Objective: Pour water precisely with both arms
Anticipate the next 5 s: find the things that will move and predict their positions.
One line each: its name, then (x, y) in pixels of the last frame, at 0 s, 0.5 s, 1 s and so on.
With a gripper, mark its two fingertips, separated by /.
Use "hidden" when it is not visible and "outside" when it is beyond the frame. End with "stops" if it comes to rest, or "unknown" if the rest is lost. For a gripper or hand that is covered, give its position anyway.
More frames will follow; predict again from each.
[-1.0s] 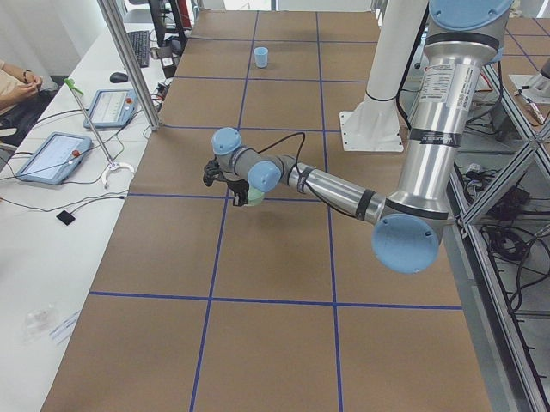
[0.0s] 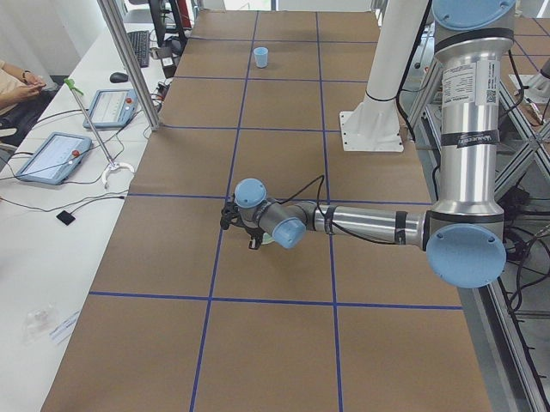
robot's left gripper: (260, 242)/(260, 241) (257, 245)/(257, 243) (247, 250)/(252, 232) (228, 261)/(238, 236) (223, 269)/(236, 242) (226, 292)/(235, 260) (231, 301)/(240, 268) (229, 296)/(239, 264) (228, 294)/(239, 262) (232, 298)/(242, 266) (234, 301)/(243, 269)

